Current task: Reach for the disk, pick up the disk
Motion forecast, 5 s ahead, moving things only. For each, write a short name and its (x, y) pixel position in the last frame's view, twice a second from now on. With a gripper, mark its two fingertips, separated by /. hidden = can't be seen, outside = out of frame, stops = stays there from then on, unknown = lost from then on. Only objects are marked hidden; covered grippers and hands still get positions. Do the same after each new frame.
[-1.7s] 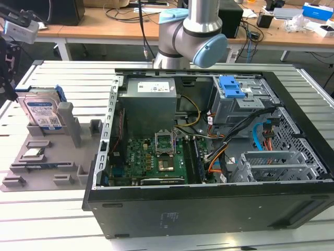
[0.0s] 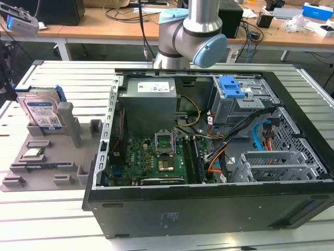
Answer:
black two-finger gripper: (12, 100)/(15, 97) (10, 102)/(16, 96) (8, 103)/(17, 94) (6, 105)/(18, 92) (5, 106)/(19, 91) (7, 103)/(21, 87) (10, 99)/(24, 83) (13, 95)/(26, 79) (17, 88)/(30, 73) (19, 90)/(32, 76) (20, 93)/(33, 78)

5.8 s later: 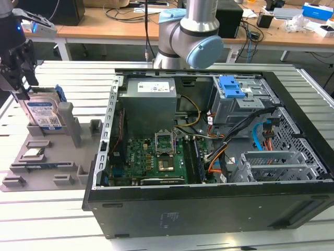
black two-finger gripper: (24, 100)/(35, 85) (26, 102)/(37, 88) (27, 105)/(38, 91) (28, 107)/(39, 92) (29, 108)/(40, 94) (30, 110)/(41, 96) (31, 110)/(41, 97) (31, 110)/(40, 98) (32, 110)/(39, 100) (33, 109)/(38, 102) (34, 108)/(38, 103)

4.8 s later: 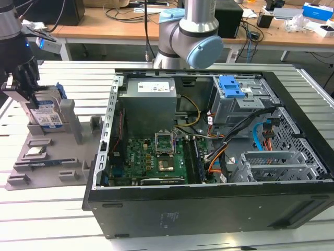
hard disk in blue caddy: (43, 108) (43, 108) (43, 108) (43, 108) (42, 107) (41, 104) (40, 102) (39, 101) (38, 99) (36, 98) (34, 98)
black two-finger gripper: (34, 108)/(38, 103) (34, 108)/(38, 103) (34, 108)/(38, 103) (34, 108)/(38, 103) (33, 107)/(37, 102) (32, 105)/(35, 100) (30, 102)/(34, 97) (29, 100)/(33, 95) (27, 98)/(32, 93) (26, 96)/(30, 91) (25, 94)/(29, 88)

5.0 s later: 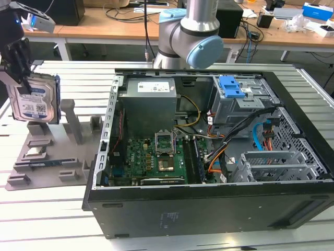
hard disk in blue caddy: (34, 98) (31, 94) (29, 91) (28, 88) (26, 84) (25, 81) (23, 77) (21, 73) (20, 70) (18, 67) (17, 63)
black two-finger gripper: (25, 94)/(29, 88) (22, 89)/(26, 84) (20, 86)/(25, 81) (19, 83)/(23, 77) (17, 79)/(21, 74) (15, 75)/(19, 70) (13, 71)/(17, 66) (10, 67)/(15, 62) (9, 63)/(13, 59) (7, 60)/(11, 55) (5, 56)/(9, 52)

